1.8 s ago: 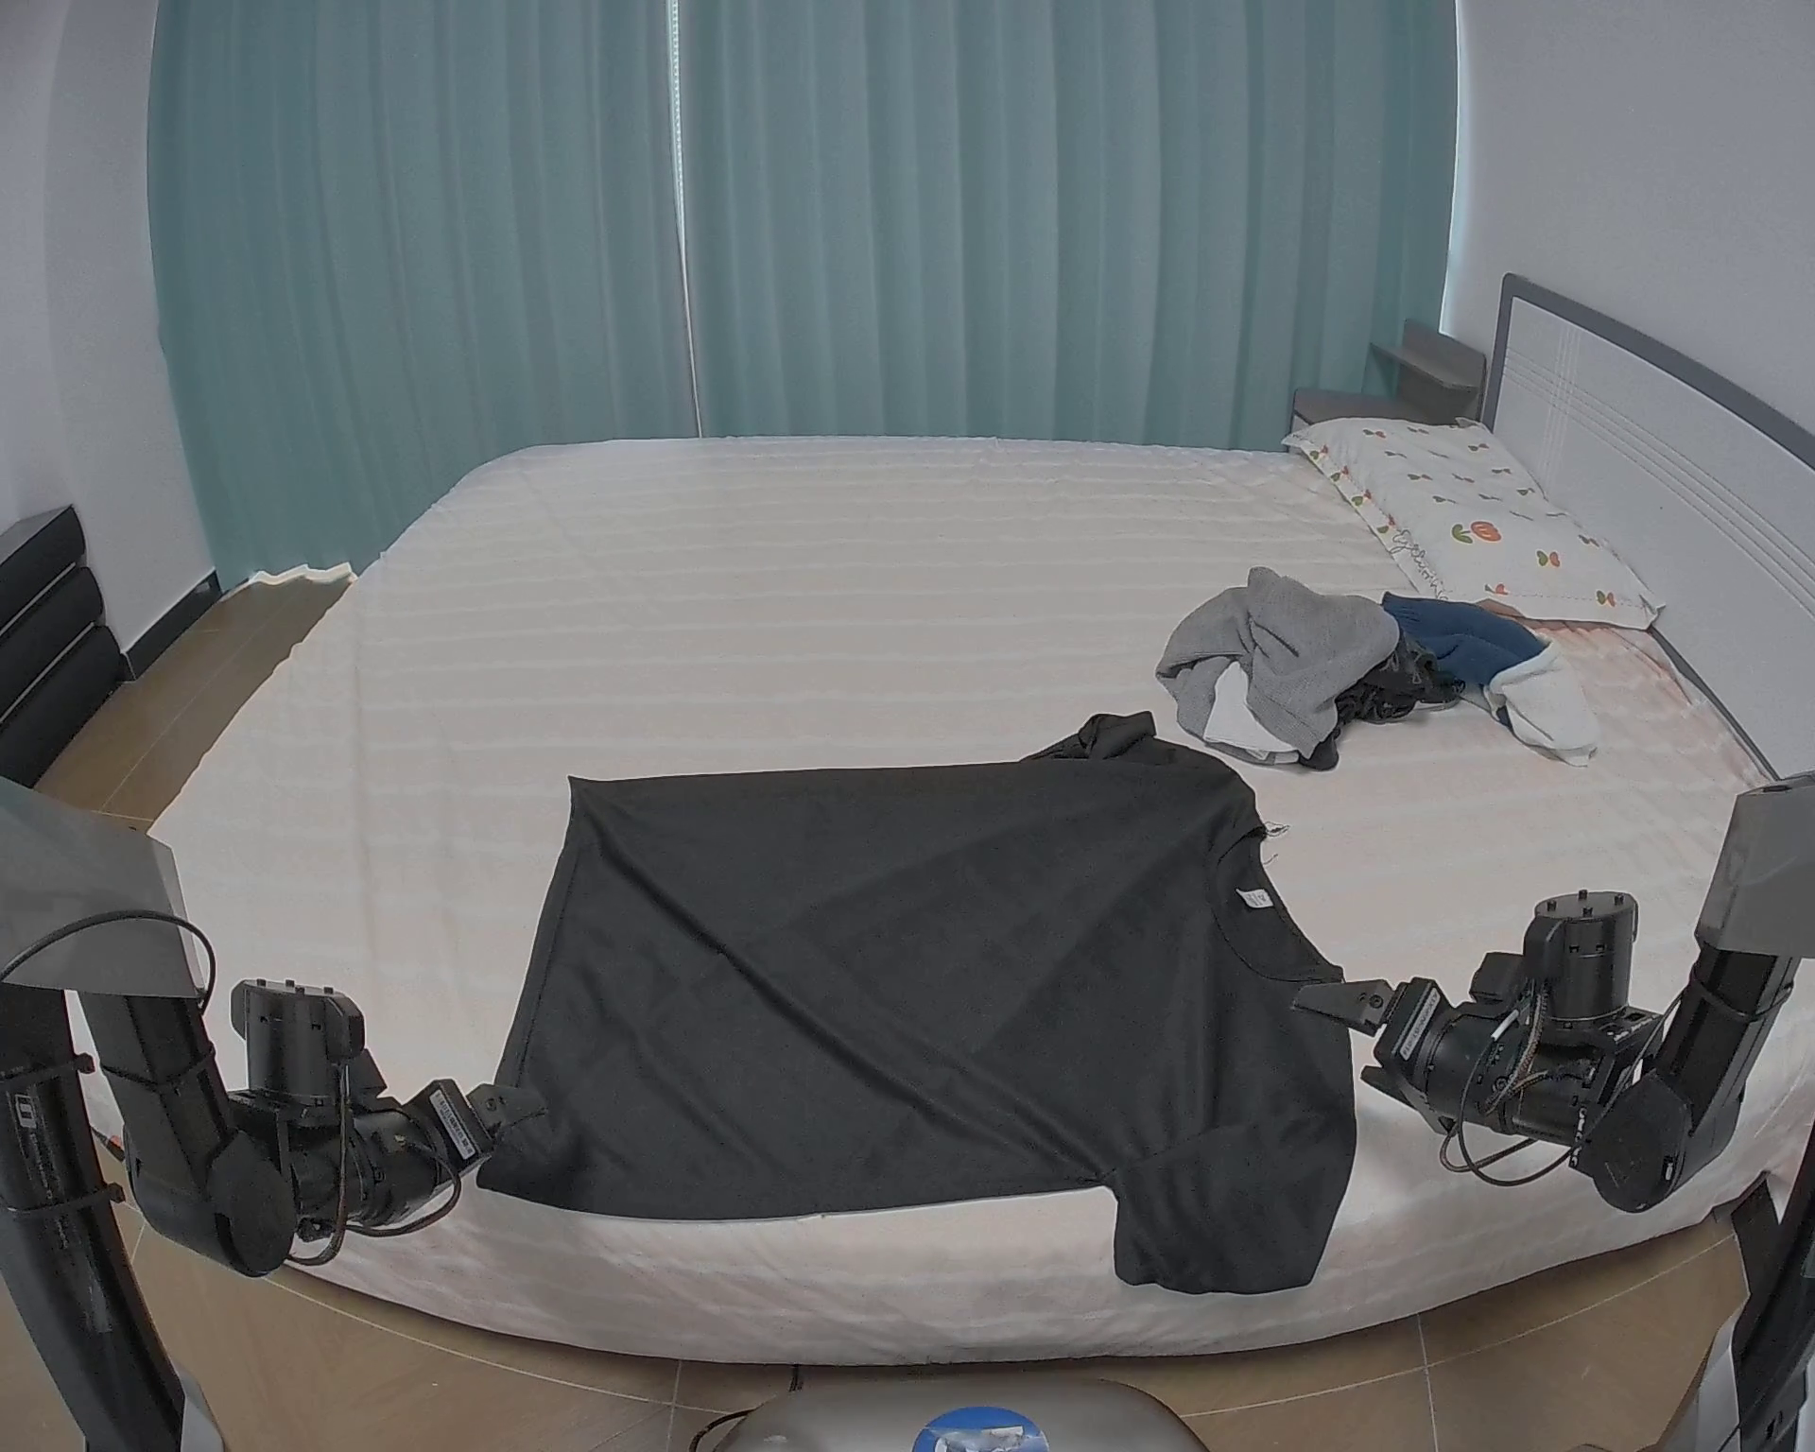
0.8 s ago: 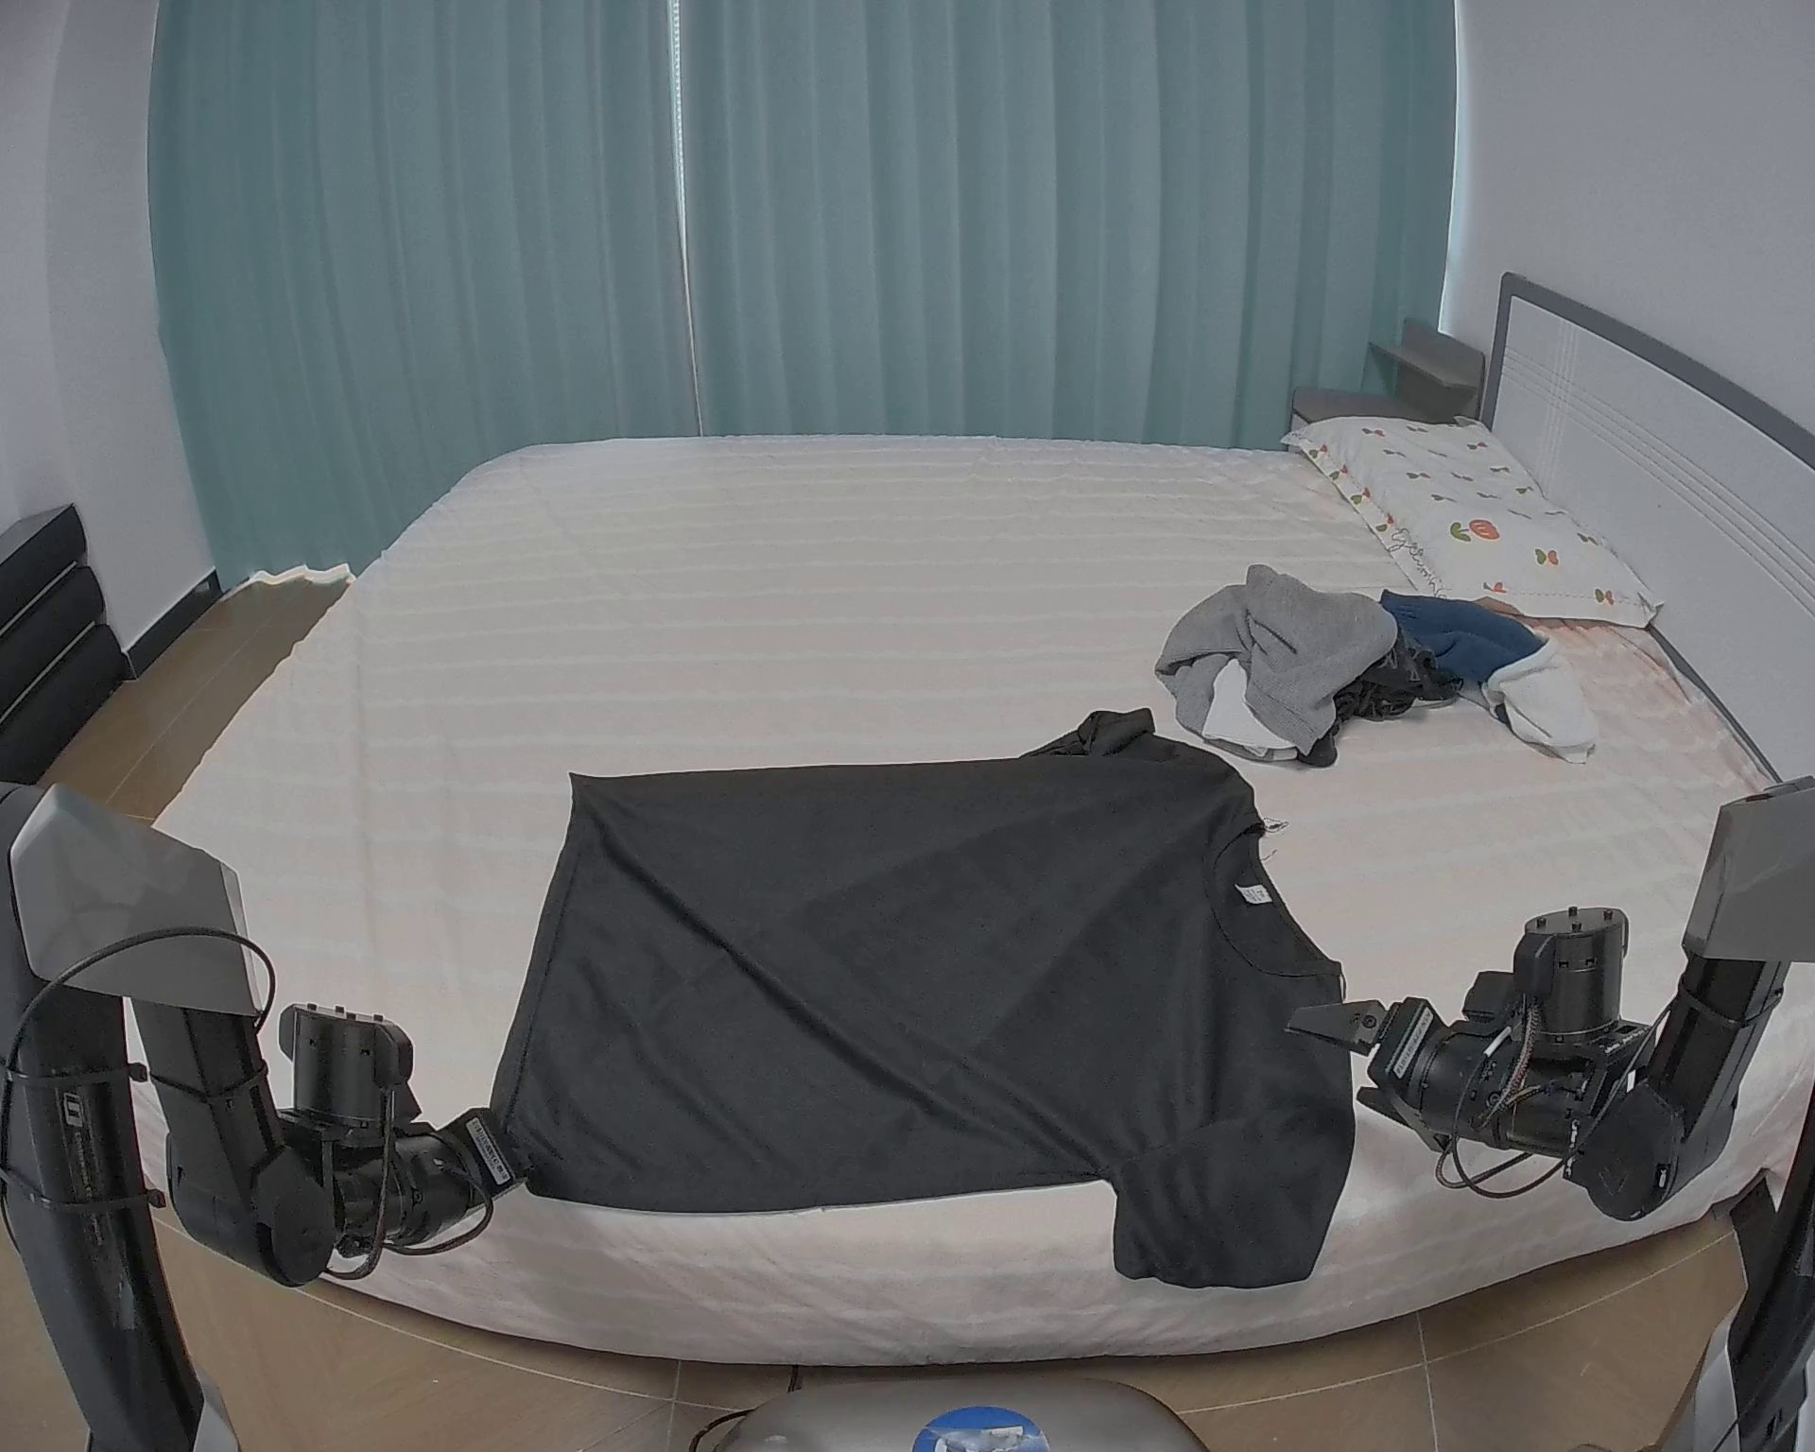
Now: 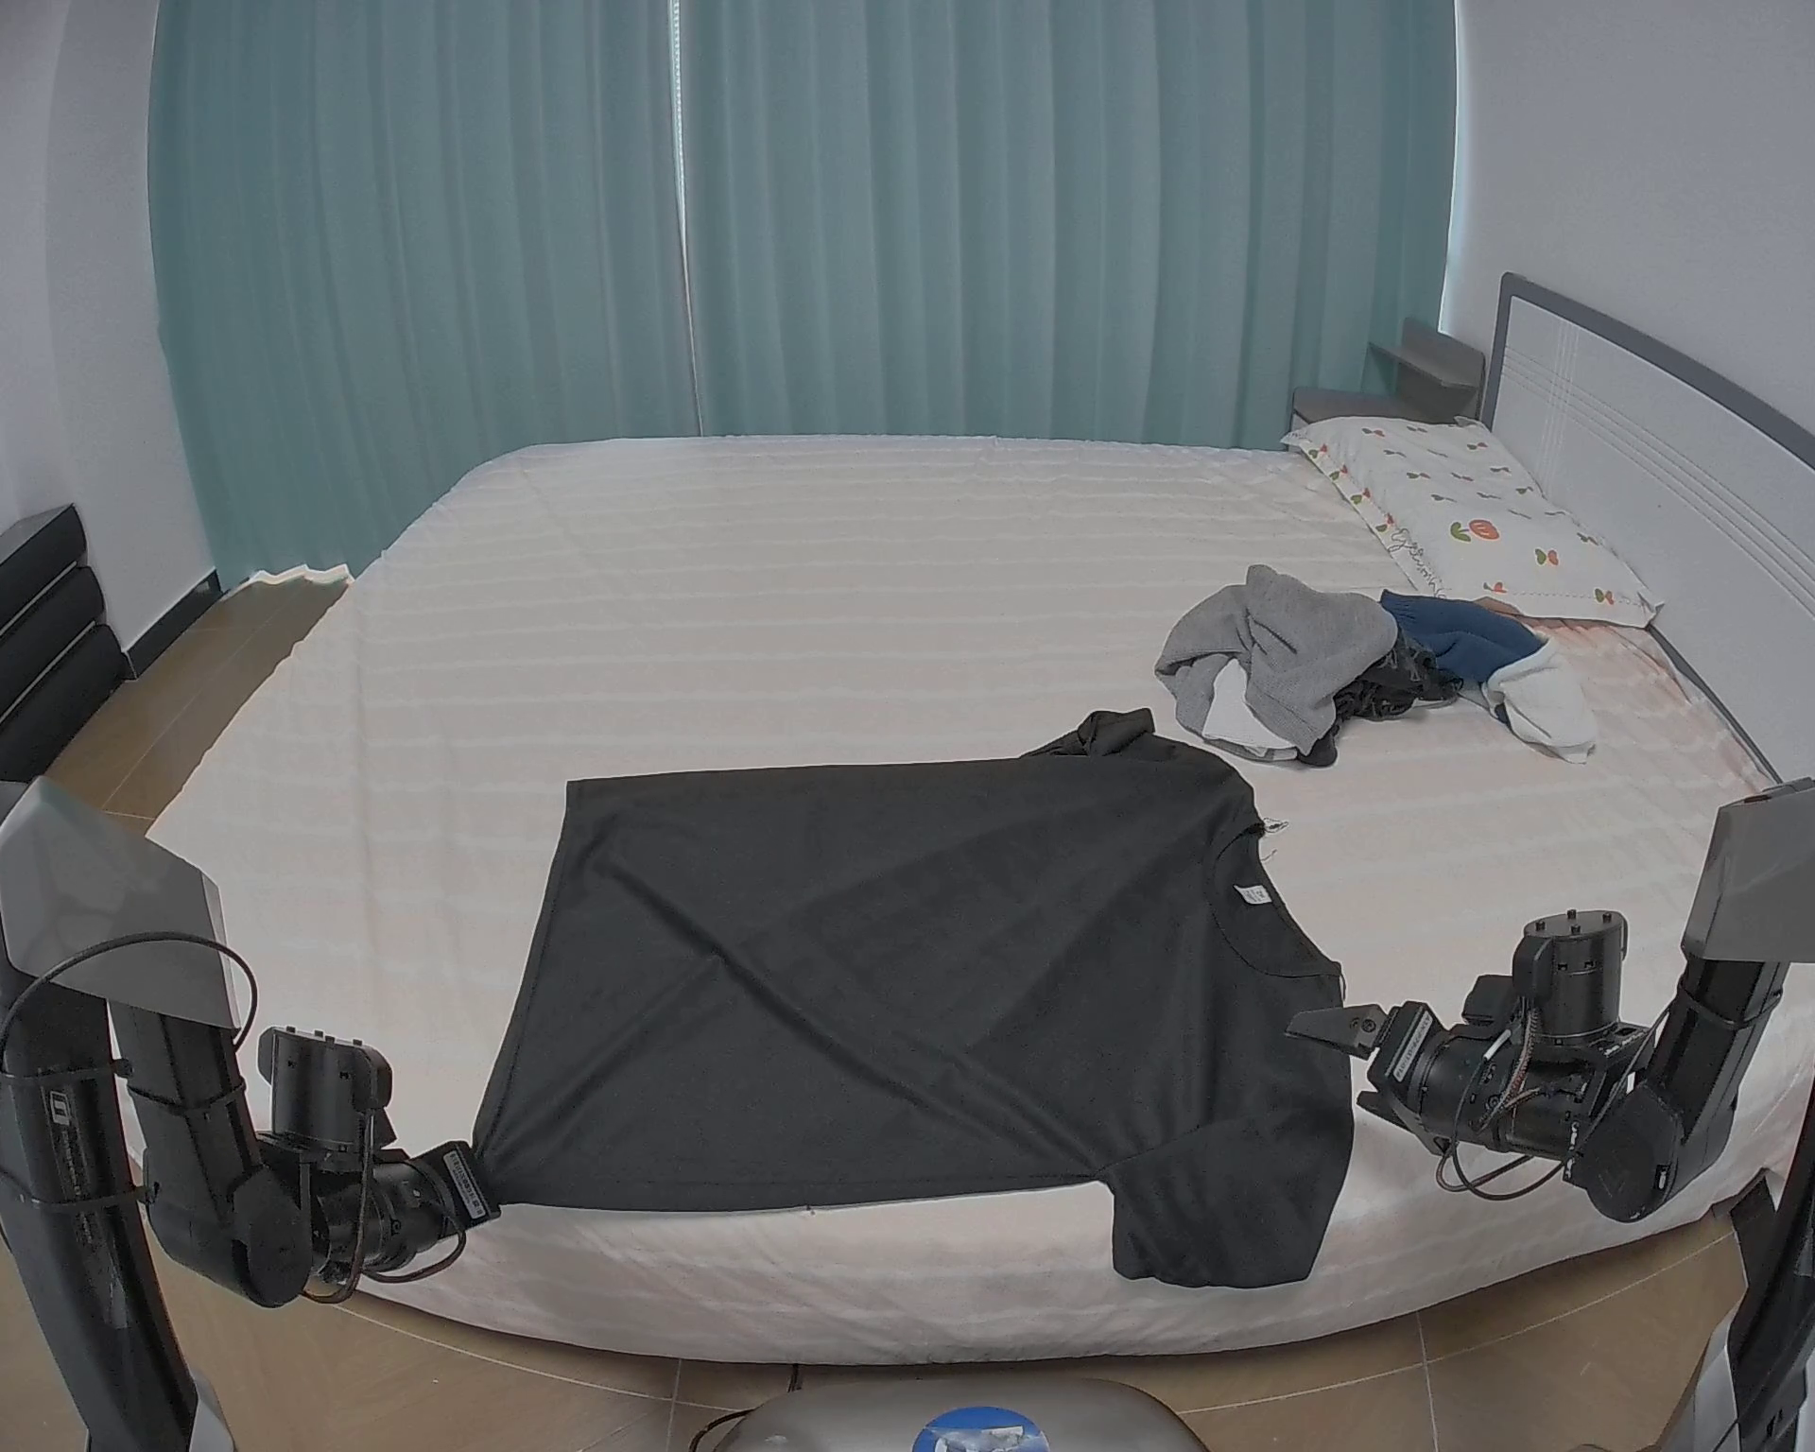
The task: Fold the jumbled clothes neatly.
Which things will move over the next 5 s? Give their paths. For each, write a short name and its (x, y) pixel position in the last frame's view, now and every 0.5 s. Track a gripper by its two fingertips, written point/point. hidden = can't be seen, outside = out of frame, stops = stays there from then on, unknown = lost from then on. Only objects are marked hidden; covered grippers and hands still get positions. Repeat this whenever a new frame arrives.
robot's left gripper: (475, 1195)/(481, 1192) (459, 1207)/(465, 1206) (453, 1175)/(458, 1172) (454, 1157)/(460, 1154) (459, 1166)/(465, 1163) stops
robot's right gripper: (1299, 1012)/(1364, 1085) (1297, 1023)/(1363, 1093) (1294, 1075)/(1373, 1124) (1282, 1053)/(1360, 1105) (1317, 1040)/(1322, 1043) (1317, 1028)/(1331, 1035) (1271, 1025)/(1356, 1068) (1298, 1001)/(1302, 1004) (1283, 952)/(1305, 964) (1277, 969)/(1356, 1015) (1251, 1061)/(1330, 1098)

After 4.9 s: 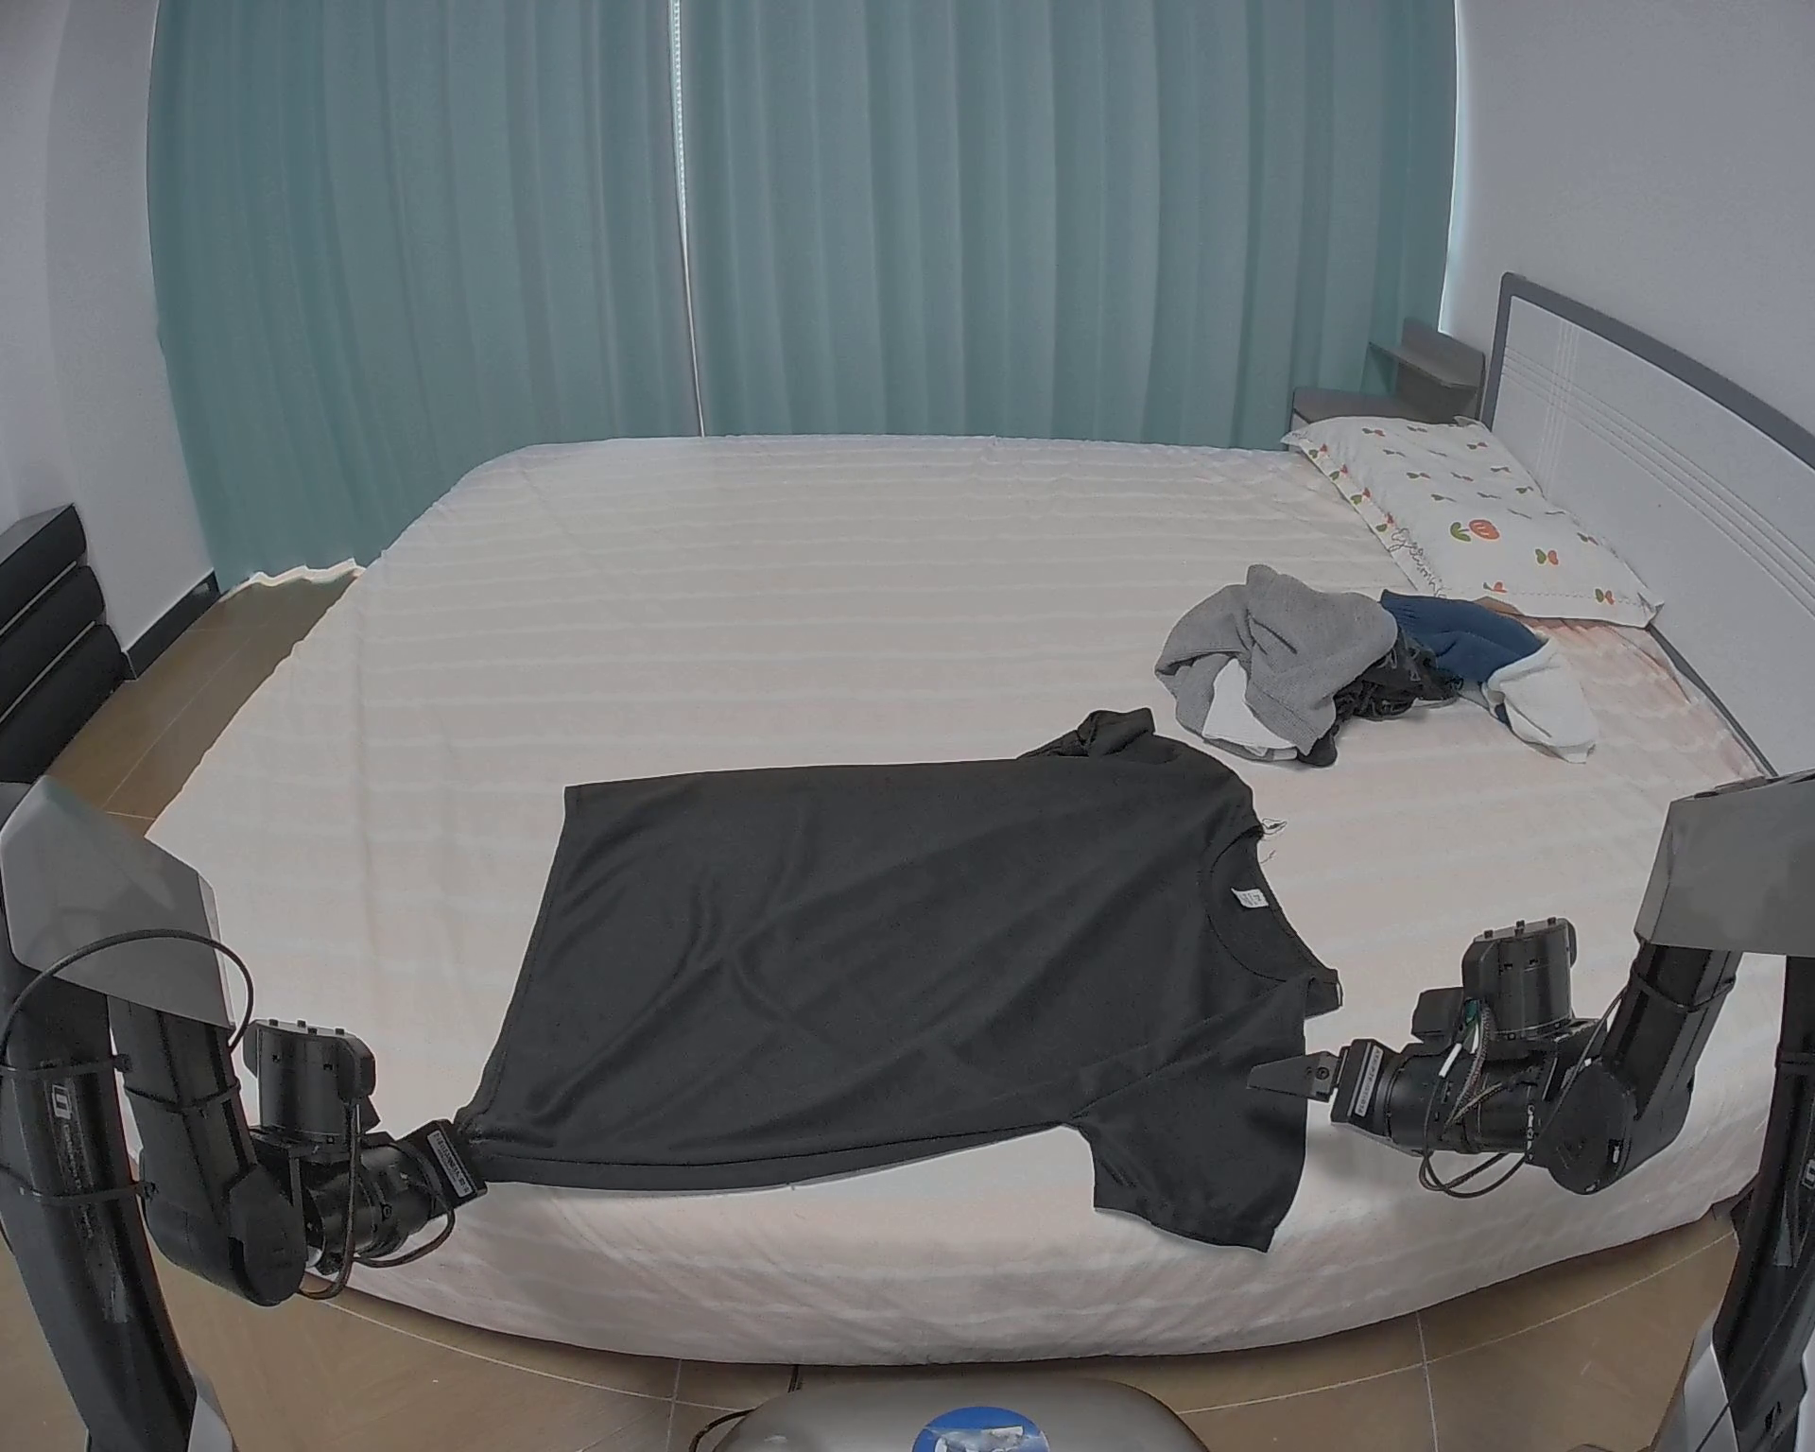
black T-shirt: (922, 964) (922, 964) (922, 964) (926, 968) (936, 978) (939, 995) (939, 1010) (939, 1036) (939, 1044) (939, 1035) (935, 1019)
robot's left gripper: (461, 1171)/(466, 1168) (463, 1174)/(469, 1171) (463, 1174)/(469, 1171) (462, 1174)/(468, 1171) (451, 1158)/(457, 1156) (440, 1186)/(446, 1184) (431, 1196)/(437, 1195) (427, 1253)/(434, 1253) (418, 1280)/(425, 1280) (413, 1261)/(420, 1261) (415, 1090)/(421, 1087)
robot's right gripper: (1259, 1062)/(1340, 1100) (1229, 1088)/(1310, 1120) (1227, 1098)/(1290, 1121) (1290, 1118)/(1294, 1119) (1334, 1176)/(1338, 1176) (1350, 1207)/(1355, 1208) (1363, 1221)/(1368, 1221) (1379, 1245)/(1384, 1245) (1399, 1274)/(1404, 1274) (1403, 1231)/(1408, 1231) (1402, 1074)/(1407, 1075)

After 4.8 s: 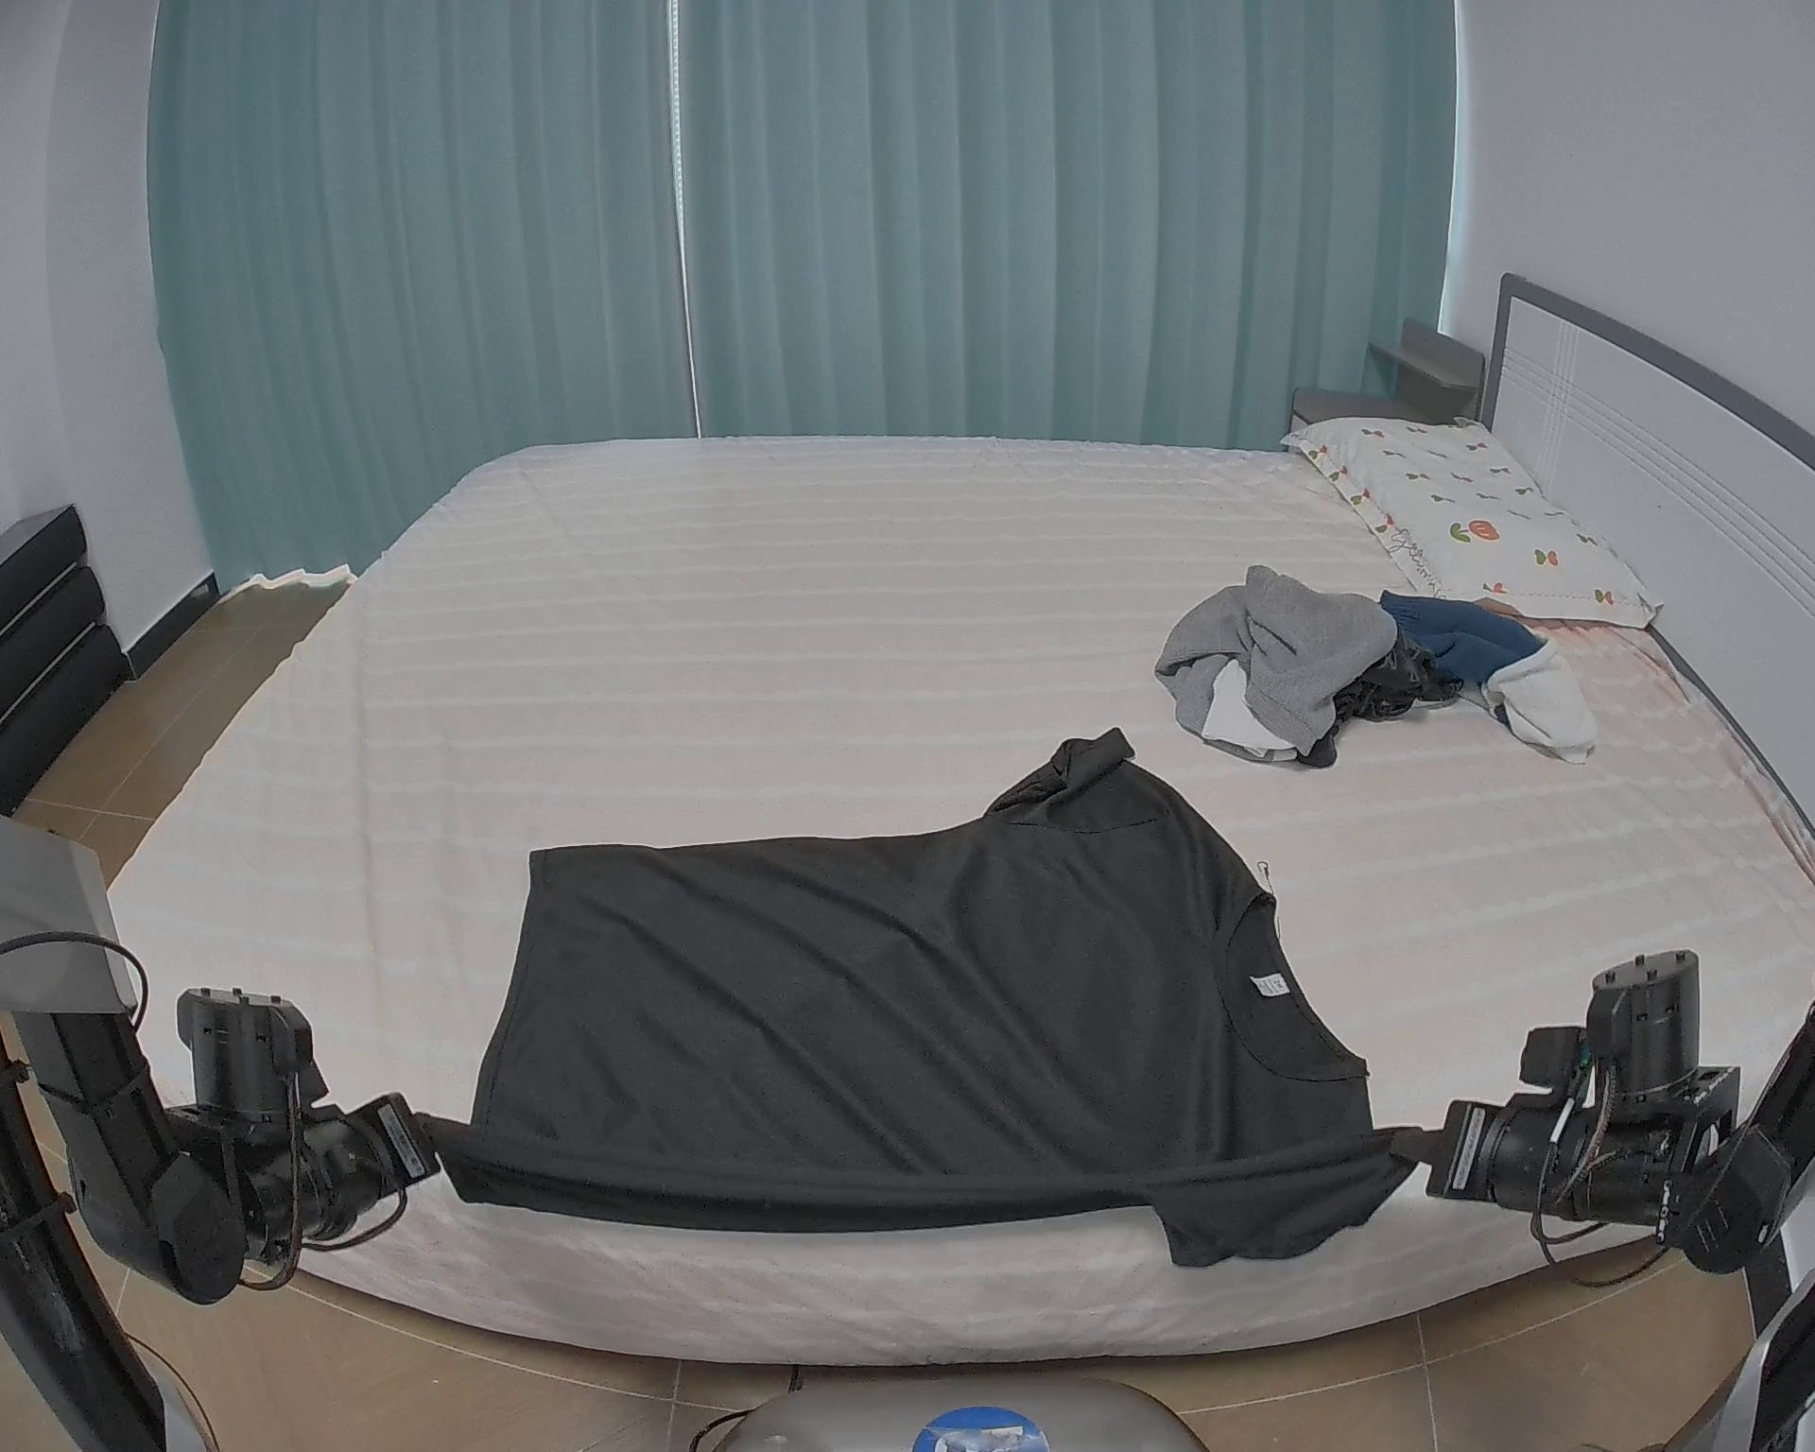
black T-shirt: (939, 1029) (931, 1012) (930, 1007) (930, 1001) (930, 998) (930, 998) (930, 998) (930, 1034) (930, 1066) stops
robot's left gripper: (414, 1144)/(420, 1142) (426, 1069)/(431, 1065) (449, 1053)/(454, 1050) (468, 1038)/(473, 1035) (497, 1017)/(502, 1013) (497, 1020)/(517, 1003) (445, 1024)/(513, 947) (441, 1000)/(495, 907) (455, 1016)/(507, 926) (462, 1067)/(536, 998) (474, 1074)/(550, 1008)
robot's right gripper: (1404, 1128)/(1409, 1129) (1398, 1046)/(1403, 1048) (1366, 1006)/(1371, 1008) (1348, 977)/(1353, 979) (1309, 955)/(1314, 958) (1284, 966)/(1304, 977) (1266, 919)/(1337, 978) stops

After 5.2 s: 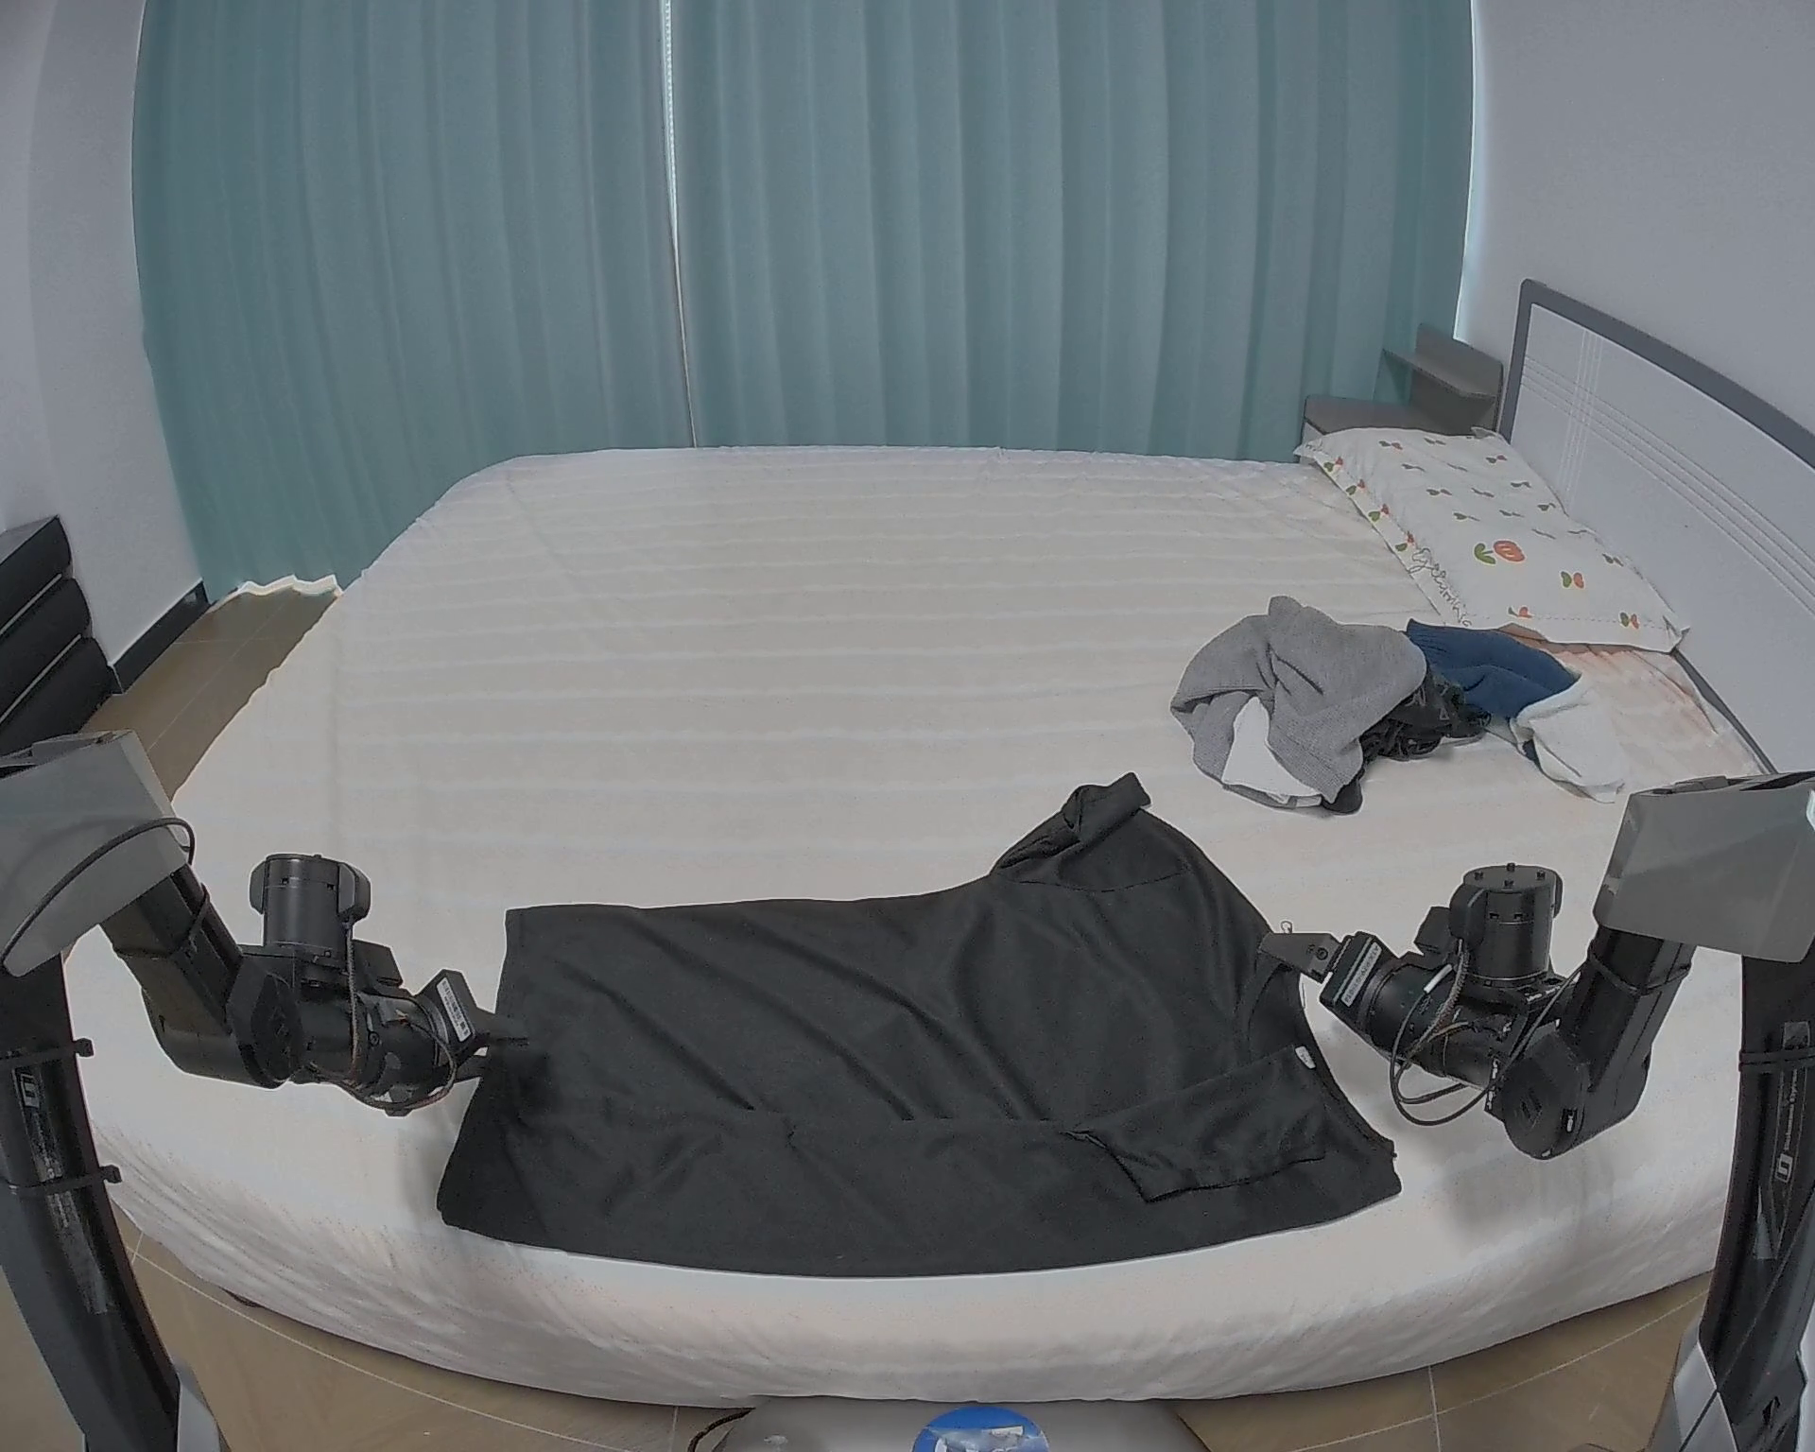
robot's left gripper: (491, 1066)/(524, 1037) (471, 1066)/(476, 1062) (460, 1067)/(465, 1063) (461, 1070)/(465, 1066) (461, 1071)/(465, 1067) (461, 1070)/(466, 1066) (461, 1060)/(465, 1056) (454, 1063)/(474, 1043) (431, 1086)/(503, 1012) stops
robot's right gripper: (1271, 931)/(1340, 992) (1278, 933)/(1347, 993) (1266, 961)/(1338, 1011) (1242, 995)/(1317, 1035) (1250, 1040)/(1289, 1055) (1292, 1023)/(1297, 1024) (1302, 1000)/(1306, 1002) (1287, 1007)/(1308, 1015) (1256, 956)/(1331, 993) (1226, 957)/(1295, 1029) (1173, 1064)/(1251, 1130)

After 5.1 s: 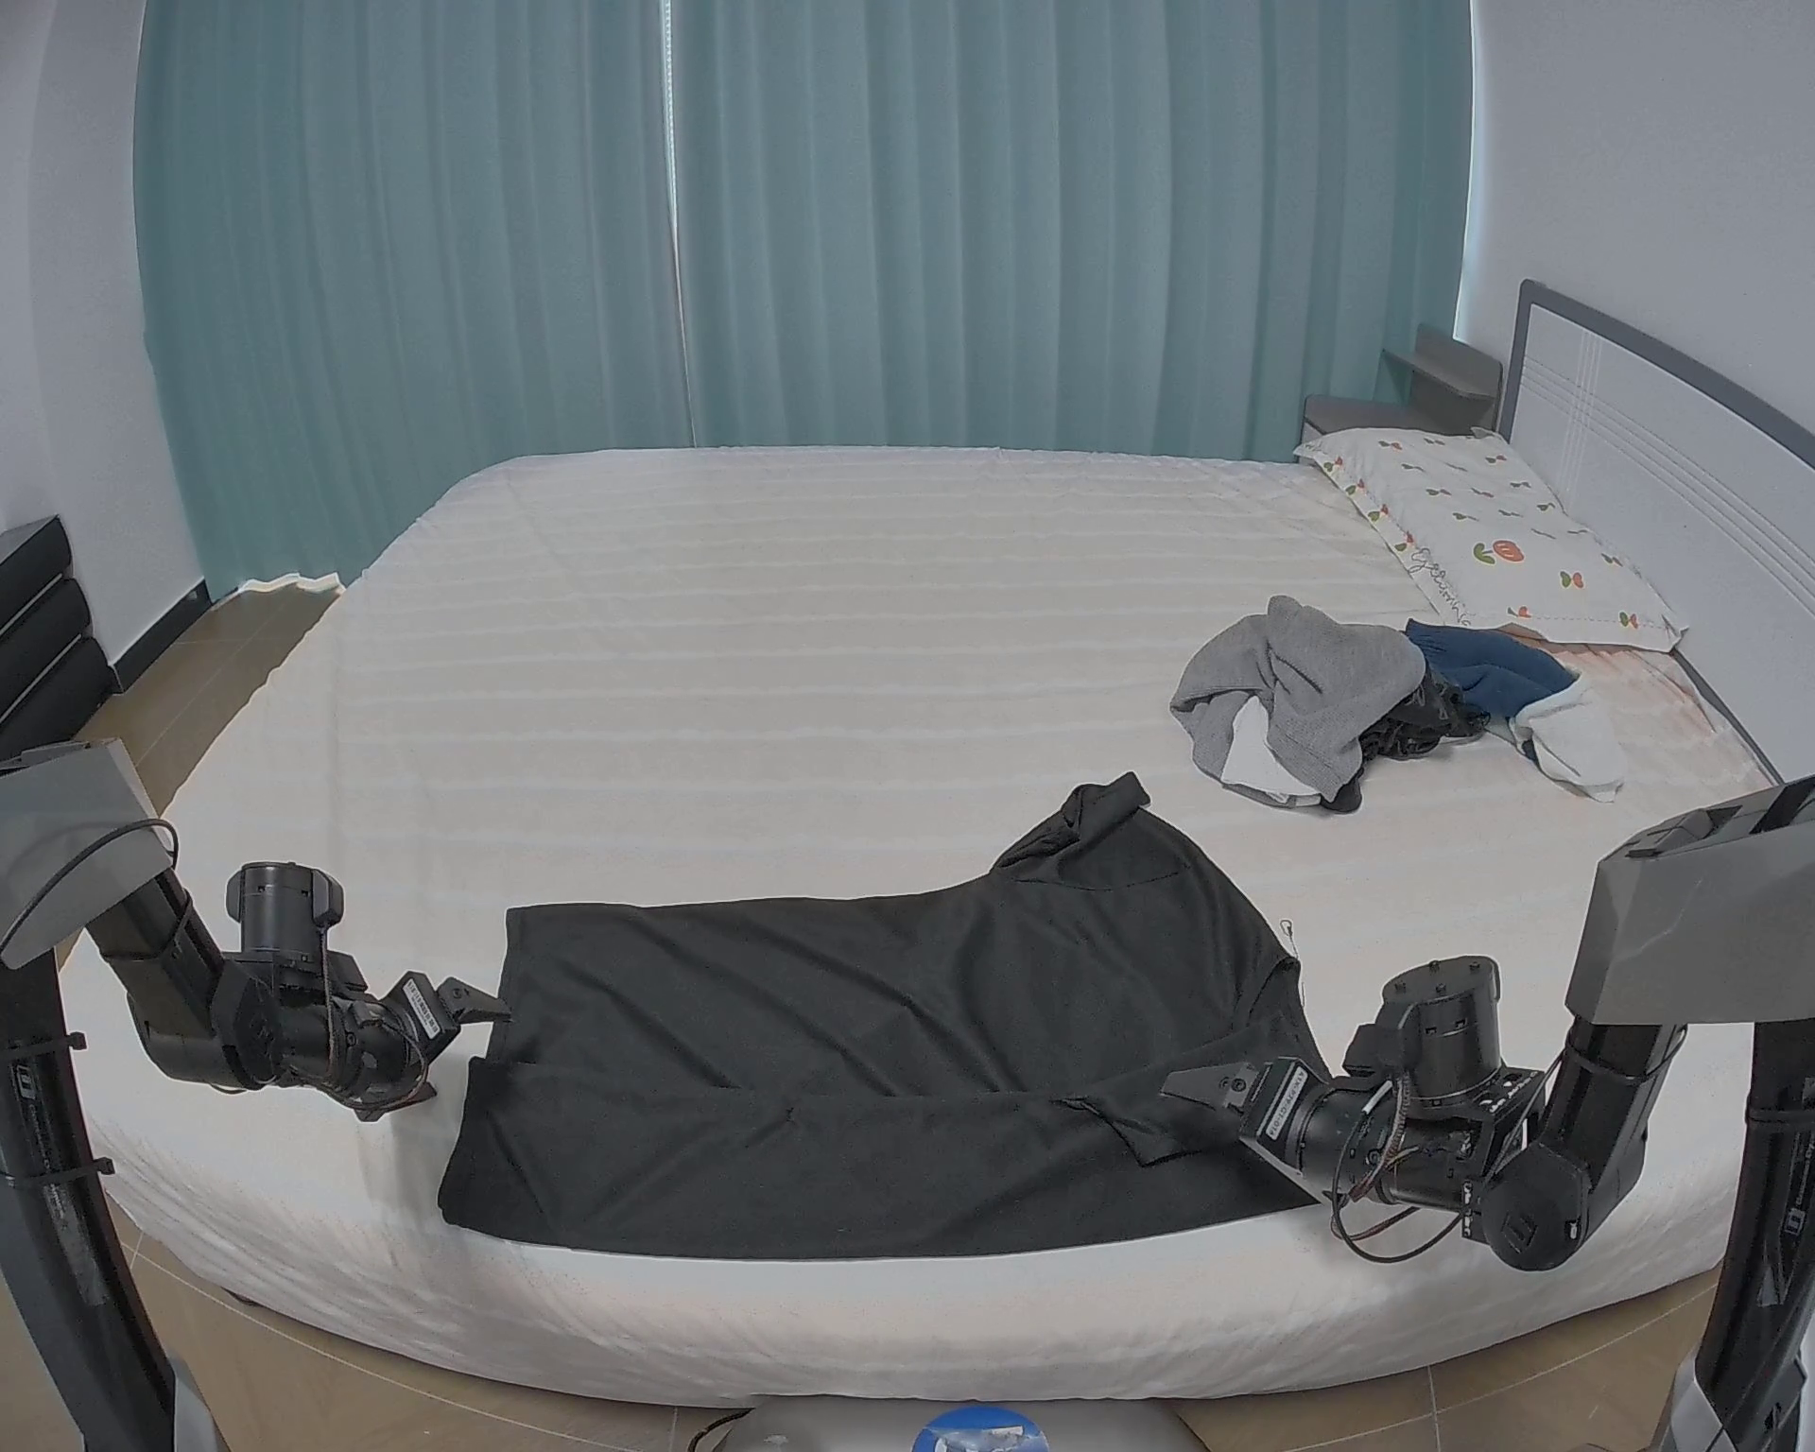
robot's right gripper: (1174, 1069)/(1254, 1135) (1175, 1079)/(1257, 1147) (1176, 1065)/(1256, 1134) (1223, 1102)/(1227, 1106) (1233, 1139)/(1238, 1142) (1226, 1164)/(1252, 1174) (1239, 1052)/(1329, 1107) (1257, 1005)/(1336, 1068) (1284, 1030)/(1294, 1039) (1305, 1026)/(1310, 1031) (1282, 965)/(1351, 1034)

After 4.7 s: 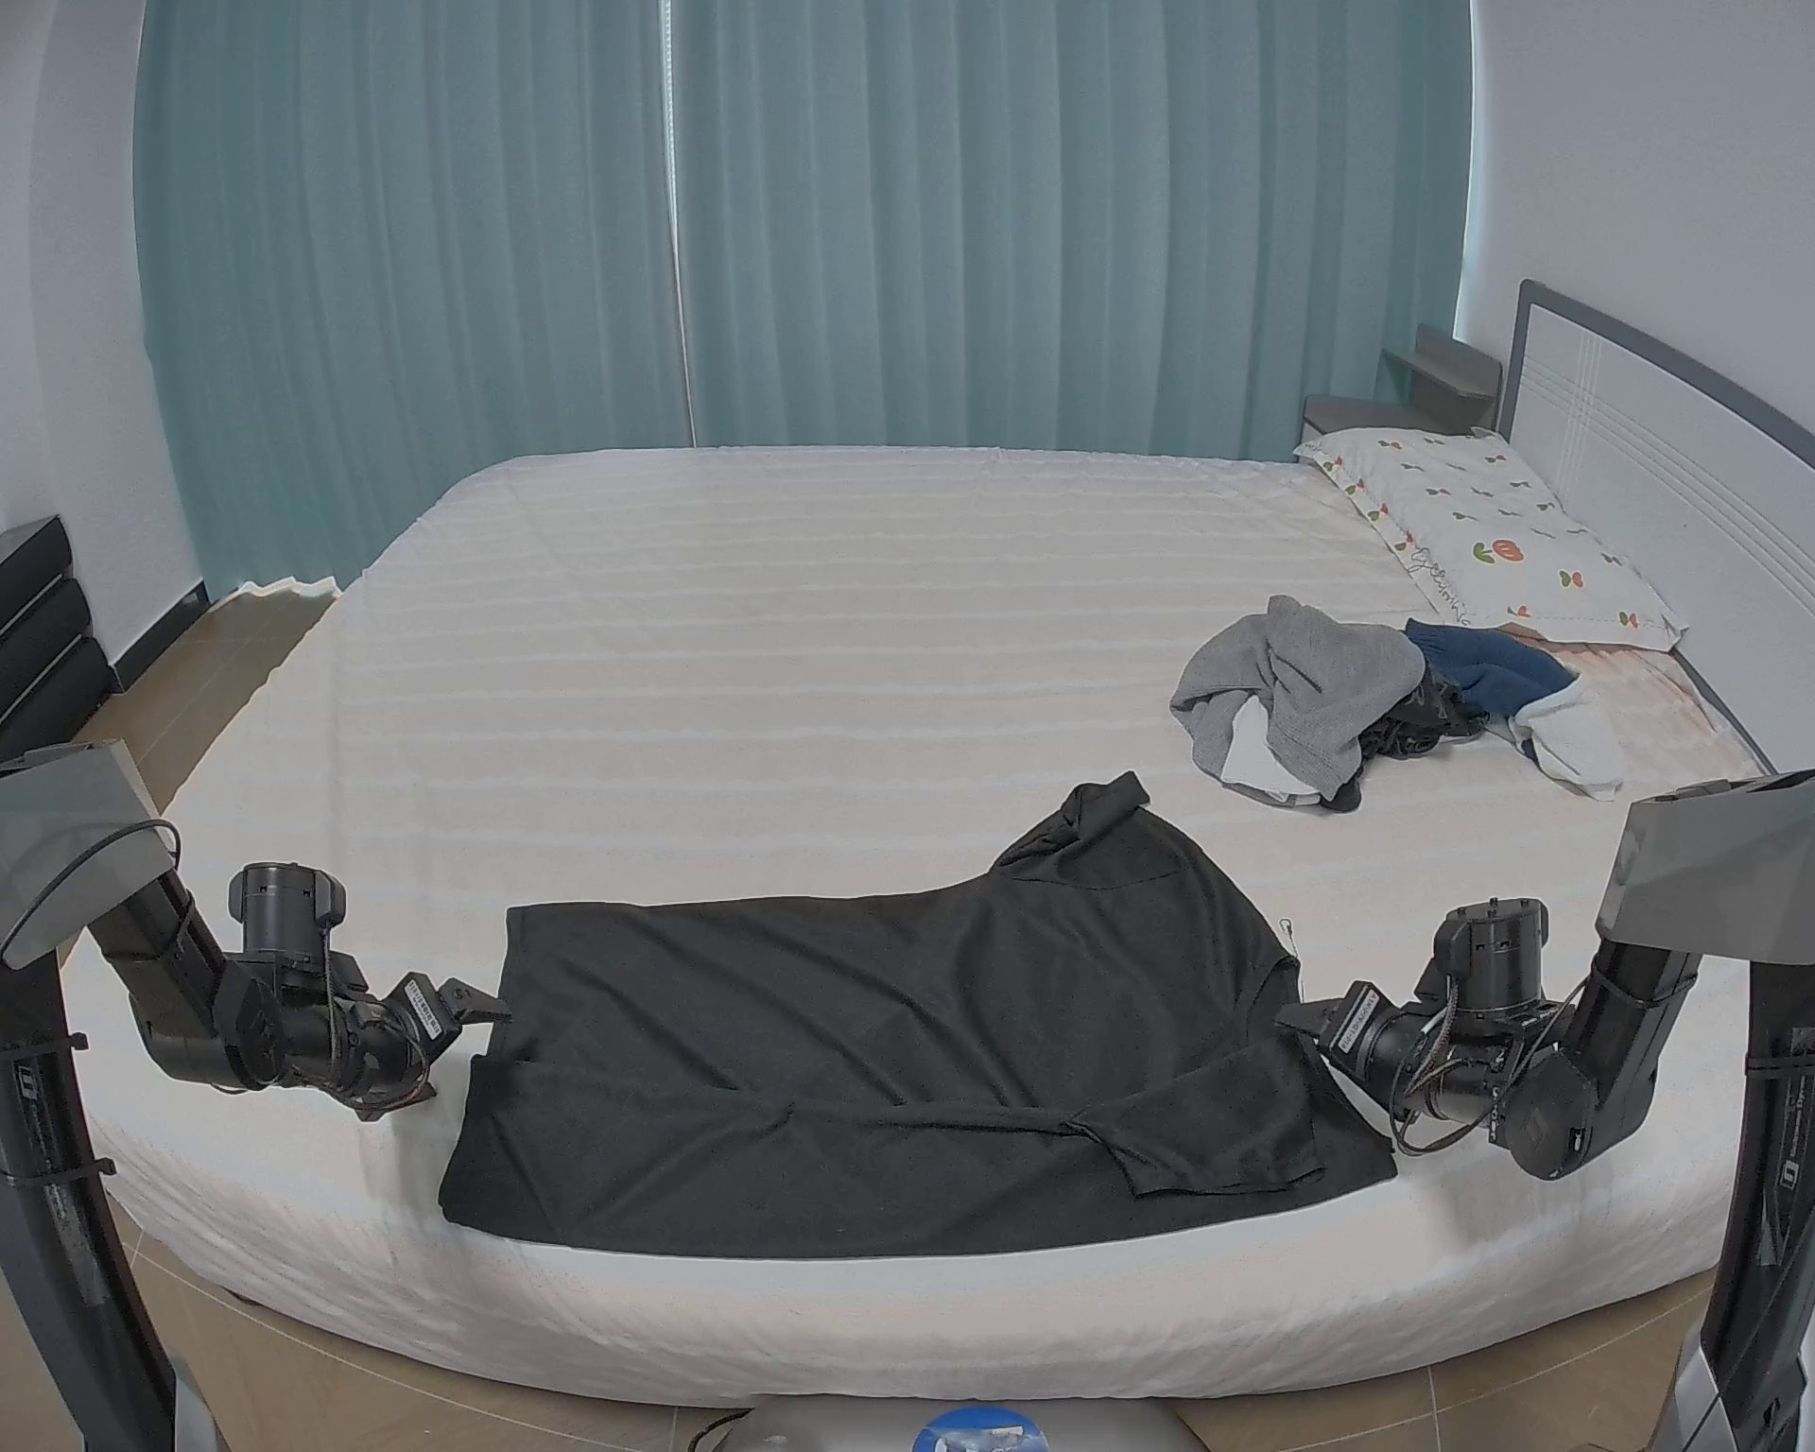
black T-shirt: (930, 1066) (930, 1066) (930, 1095) stops
robot's left gripper: (432, 1089)/(505, 1016) (431, 1059)/(494, 973) (432, 1021)/(492, 930) (457, 969)/(513, 875) (499, 929)/(568, 872) (508, 936)/(575, 884) (502, 962)/(569, 910) (485, 950)/(552, 896) (509, 950)/(540, 926) (504, 918)/(508, 915) (496, 908)/(500, 905)
robot's right gripper: (1288, 1004)/(1334, 1046) (1284, 964)/(1352, 1034) (1280, 972)/(1349, 1041) (1272, 982)/(1342, 1051) (1268, 986)/(1338, 1055) (1261, 989)/(1333, 1056) (1260, 994)/(1332, 1061) (1260, 994)/(1332, 1061) (1260, 986)/(1332, 1053) (1222, 898)/(1297, 967) (1185, 805)/(1262, 860)

